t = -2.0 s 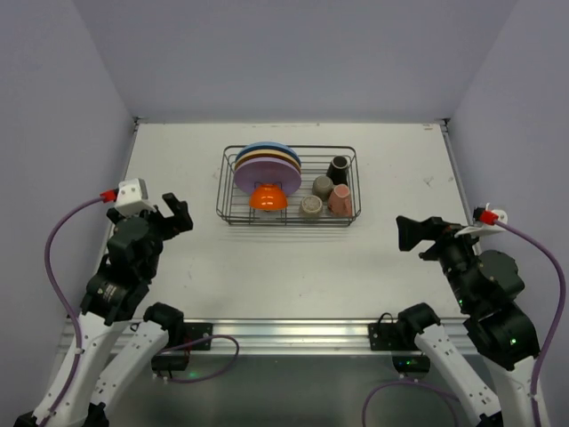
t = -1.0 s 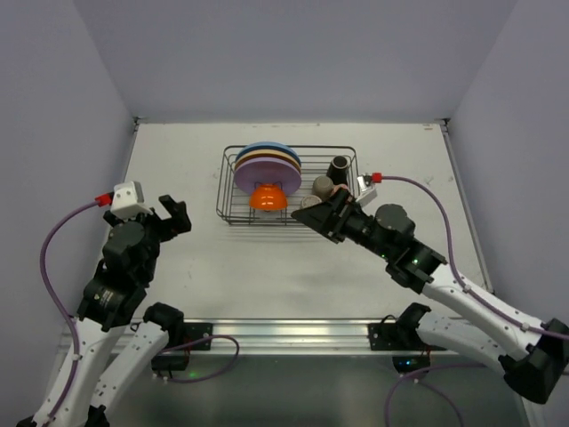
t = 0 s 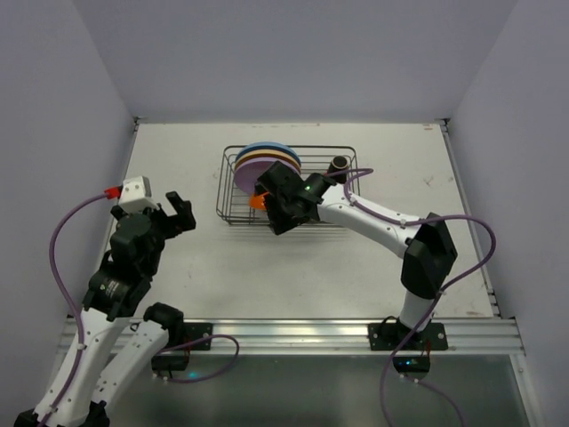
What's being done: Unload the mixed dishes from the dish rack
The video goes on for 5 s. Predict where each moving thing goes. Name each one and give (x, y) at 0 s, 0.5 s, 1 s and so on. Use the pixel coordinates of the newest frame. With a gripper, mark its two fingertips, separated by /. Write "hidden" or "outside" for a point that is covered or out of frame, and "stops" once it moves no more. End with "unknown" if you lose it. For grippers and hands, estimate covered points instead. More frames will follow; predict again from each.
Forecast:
orange bowl with white inside: (268, 198) (268, 198) (268, 198) (268, 198) (267, 198) (266, 193) (264, 185) (266, 178) (267, 172) stops
purple plate: (268, 178) (268, 178) (268, 178) (268, 178) (268, 178) (267, 175) (266, 170) stops
robot's left gripper: (154, 210)/(188, 202) (156, 208)/(191, 201) (158, 209)/(192, 203) (160, 208)/(195, 203) (162, 208)/(197, 203) (167, 209)/(200, 205) stops
robot's right gripper: (258, 196)/(270, 223) (260, 191)/(271, 218) (258, 184)/(268, 210) (260, 188)/(270, 213) (263, 185)/(272, 210) (263, 179)/(268, 202) (264, 181)/(265, 195) (266, 172)/(266, 183) (269, 168)/(268, 174) stops

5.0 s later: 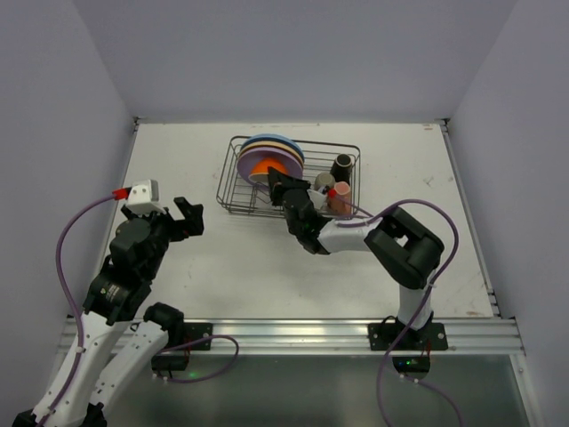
orange bowl with white inside: (268, 171) (268, 170) (269, 175) (266, 176) (276, 171) (370, 136) (414, 158) (414, 187) (415, 195) stops
robot's right gripper: (270, 168)/(270, 170) (270, 167)/(269, 168) (270, 170)/(270, 171) (265, 172)/(265, 173) (272, 168)/(272, 168) (355, 135)/(356, 136) (395, 161)/(396, 162) (396, 182)/(398, 182) (400, 194)/(402, 194) (397, 195)/(407, 195) (385, 186)/(406, 187)

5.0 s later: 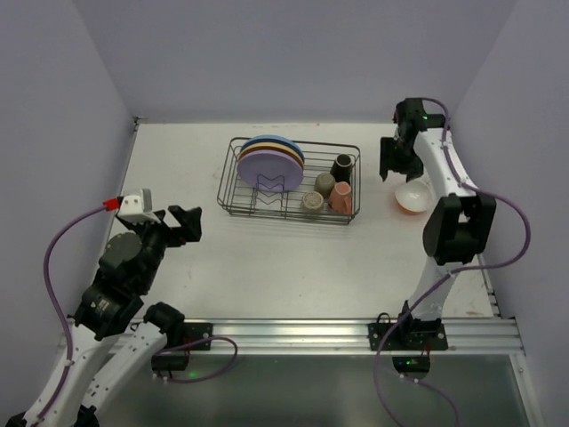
robot's right gripper: (385, 179)/(406, 180) (348, 174)/(371, 161) (310, 139)/(331, 125) (287, 144)/(303, 129) (272, 153)/(283, 139) (272, 155)/(279, 144) (272, 156)/(277, 148) (272, 157)/(276, 151) (272, 154)/(274, 150) (272, 160)/(273, 156) (270, 157)/(271, 154)

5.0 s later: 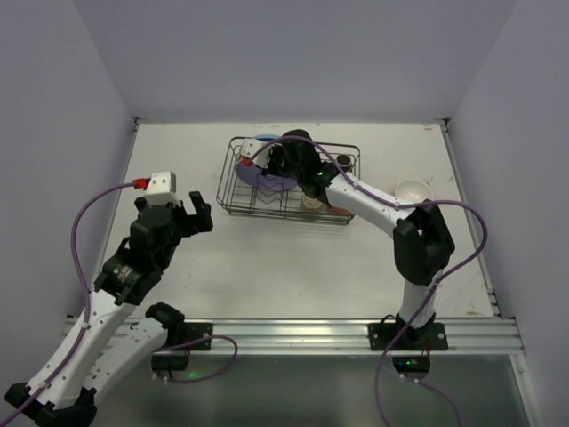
purple plate: (268, 173) (264, 165) (265, 161) (281, 193) (297, 226) (310, 255) (316, 267) stops
robot's left gripper: (174, 208)/(209, 205) (174, 208)/(208, 205) (173, 208)/(207, 205) (171, 208)/(206, 205) (169, 208)/(203, 204) (165, 208)/(200, 204) (170, 208)/(205, 205) (196, 193)/(230, 193) (239, 130)/(266, 148) (271, 128)/(278, 144) (273, 146)/(277, 159)
robot's right gripper: (270, 157)/(271, 154) (270, 149)/(271, 146) (276, 141)/(277, 138) (286, 142)/(286, 141) (325, 188)/(325, 188) (344, 253)/(344, 253) (348, 268)/(349, 268) (349, 255)/(370, 262) (363, 237)/(388, 239) (375, 243)/(399, 242) (373, 245)/(397, 242)

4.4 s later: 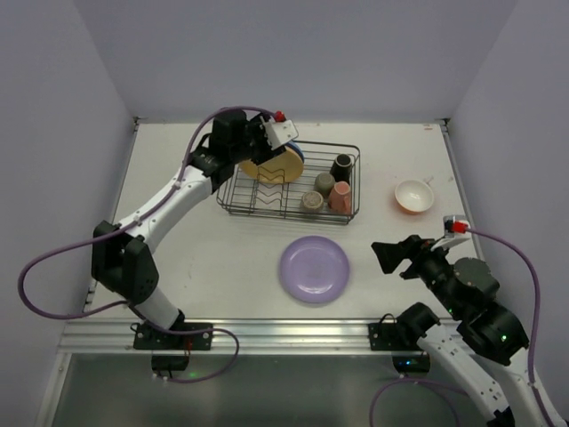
yellow plate: (271, 163) (271, 163) (271, 164) (273, 164) (274, 164) (275, 162) (276, 157) (279, 155) (300, 142) (307, 238) (297, 259)
robot's left gripper: (267, 128)/(276, 146) (274, 144)/(278, 157) (269, 147)/(271, 154) (270, 147)/(271, 151) (273, 147)/(274, 151) (271, 144)/(272, 148) (268, 139)/(269, 143) (267, 137)/(268, 140) (272, 129)/(275, 132) (279, 231)/(281, 231) (270, 258)/(272, 258)
robot's right gripper: (374, 242)/(397, 242) (374, 245)/(398, 242) (371, 248)/(395, 243) (370, 248)/(394, 243) (371, 250)/(395, 244) (374, 251)/(397, 244) (375, 251)/(398, 244) (374, 252)/(397, 244) (377, 252)/(400, 244) (386, 249)/(409, 243) (387, 248)/(410, 243)

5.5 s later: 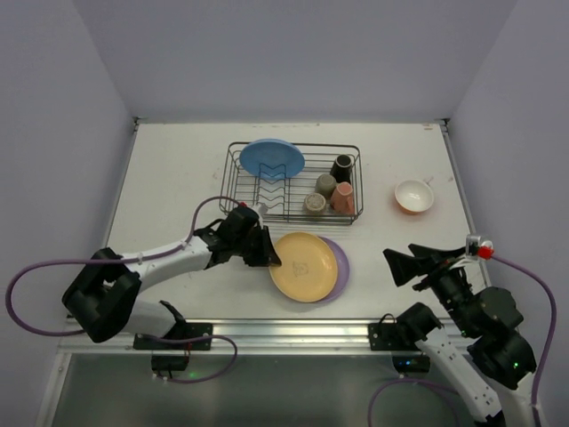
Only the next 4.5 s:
yellow plate: (303, 267) (311, 266) stops
robot's left gripper: (277, 263)/(280, 262) (287, 256)/(294, 255) (285, 256)/(294, 256) (281, 253)/(293, 256) (252, 185)/(284, 194) (246, 130)/(267, 156) (263, 123)/(271, 151) (267, 138)/(267, 143) (266, 140)/(266, 142) (262, 141)/(262, 143)

